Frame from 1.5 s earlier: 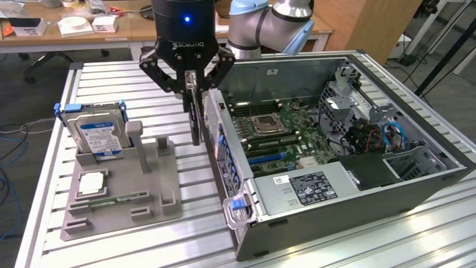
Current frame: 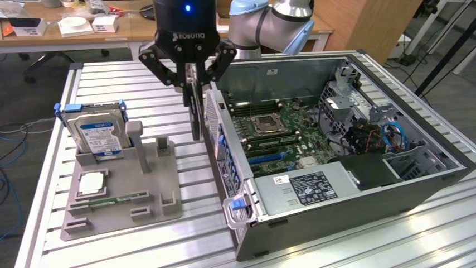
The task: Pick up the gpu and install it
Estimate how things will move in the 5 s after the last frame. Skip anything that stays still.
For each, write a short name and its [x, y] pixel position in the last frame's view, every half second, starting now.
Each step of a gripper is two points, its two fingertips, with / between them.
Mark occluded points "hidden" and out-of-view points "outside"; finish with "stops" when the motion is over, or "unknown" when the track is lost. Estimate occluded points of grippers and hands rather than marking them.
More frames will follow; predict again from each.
graphics card: [194, 101] [195, 99] [196, 98] [198, 96] [201, 95] [206, 94] [210, 94] [214, 93] [218, 93] [223, 92] [227, 92]
gripper: [198, 103]/[188, 104] [198, 98]/[187, 98] [198, 98]/[188, 98] [201, 97]/[190, 98] [205, 97]/[195, 98] [210, 96]/[200, 97] [214, 96]/[204, 97] [218, 95]/[208, 96] [221, 95]/[211, 96] [225, 95]/[215, 96] [229, 94]/[219, 95]

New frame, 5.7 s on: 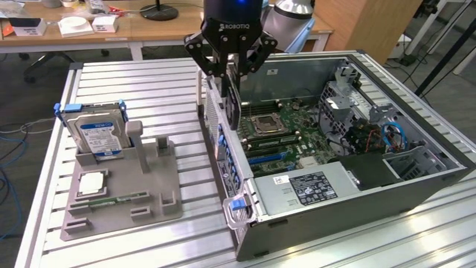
graphics card: [231, 92] [236, 91] [239, 90] [242, 90] [246, 89] [249, 89] [252, 89] [256, 88] [260, 88] [263, 88] [266, 87]
gripper: [234, 94]/[224, 95] [237, 94]/[227, 94] [240, 93]/[231, 94] [244, 93]/[234, 94] [247, 93]/[238, 93] [250, 92]/[241, 93] [254, 92]/[245, 93] [257, 92]/[248, 92] [260, 91]/[252, 92] [263, 91]/[254, 92] [266, 91]/[257, 91]

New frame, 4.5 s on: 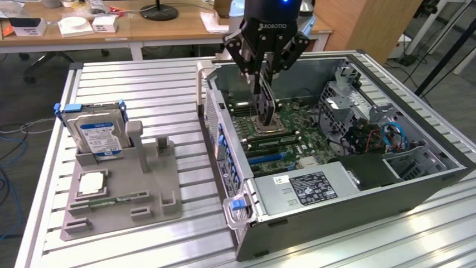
graphics card: [263, 88] [266, 87] [269, 87] [269, 87] [269, 87] [269, 87] [269, 87] [269, 87] [273, 87] [275, 86] [277, 86]
gripper: [263, 91]/[254, 92] [266, 91]/[257, 91] [268, 90]/[259, 91] [268, 90]/[259, 91] [268, 90]/[259, 91] [268, 90]/[259, 91] [268, 90]/[259, 91] [268, 90]/[259, 91] [272, 90]/[263, 91] [277, 90]/[268, 90] [278, 89]/[269, 90]

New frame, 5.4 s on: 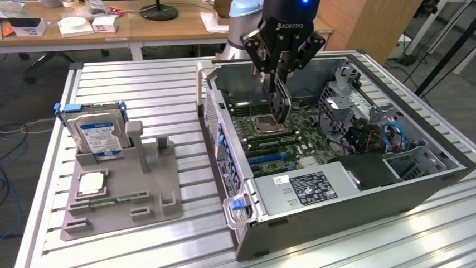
graphics card: [277, 86] [278, 86] [283, 85] [290, 84] [296, 84] [302, 83] [308, 83] [312, 82] stops
gripper: [278, 89]/[269, 90] [278, 89]/[269, 90] [282, 89]/[274, 90] [290, 88]/[281, 89] [297, 87]/[289, 88] [303, 87]/[295, 87] [310, 86]/[302, 87] [315, 85]/[308, 86] stops

